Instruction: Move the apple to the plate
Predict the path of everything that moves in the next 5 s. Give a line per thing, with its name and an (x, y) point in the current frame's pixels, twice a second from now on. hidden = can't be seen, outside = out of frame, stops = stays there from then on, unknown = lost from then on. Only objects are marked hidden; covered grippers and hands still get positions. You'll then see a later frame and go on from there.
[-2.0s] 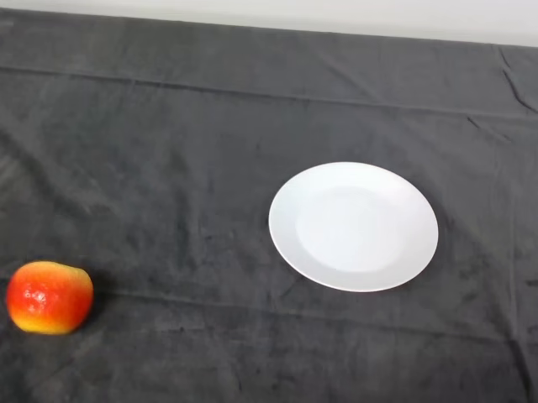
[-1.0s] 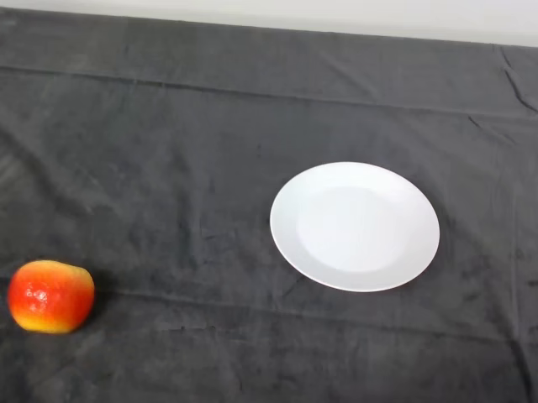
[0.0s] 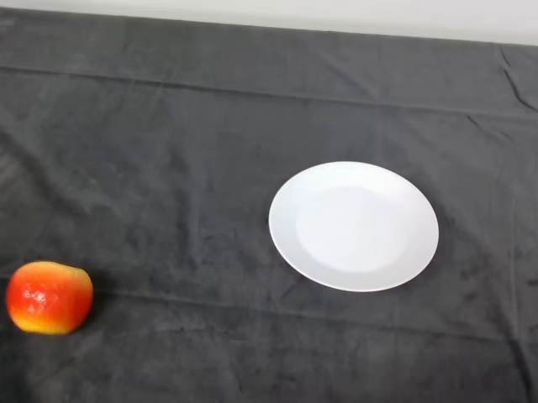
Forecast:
red-yellow apple: (50, 297) (50, 297) (57, 308) (60, 305) (64, 304) (62, 301) (62, 300) (62, 300) (67, 291) (76, 289) (72, 288)
robot's left hand: outside outside outside outside outside outside outside (21, 190) (65, 230) (85, 246) (79, 262)

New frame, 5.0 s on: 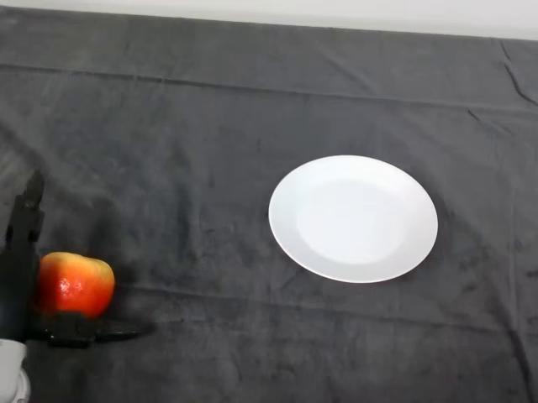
red-yellow apple: (72, 288) (94, 275) (100, 275) (104, 262) (177, 230) (224, 220) (272, 209) (320, 218) (338, 219) (336, 217) (330, 213)
robot's left hand: (79, 262) (98, 257) (127, 270) (131, 262) (201, 231) (247, 224) (296, 215) (341, 229) (358, 231) (342, 205) (336, 189)

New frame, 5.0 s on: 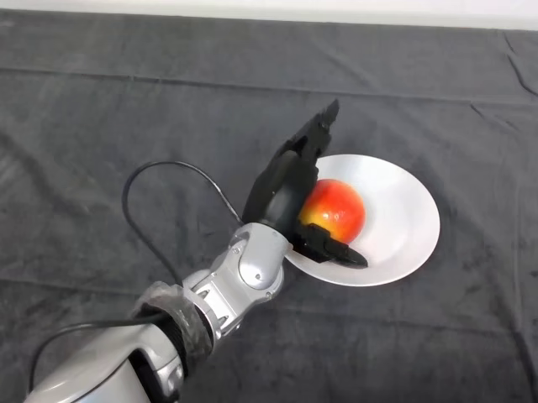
robot's left hand: (336, 189) (307, 146) (215, 170) (117, 163) outside outside outside outside outside outside outside

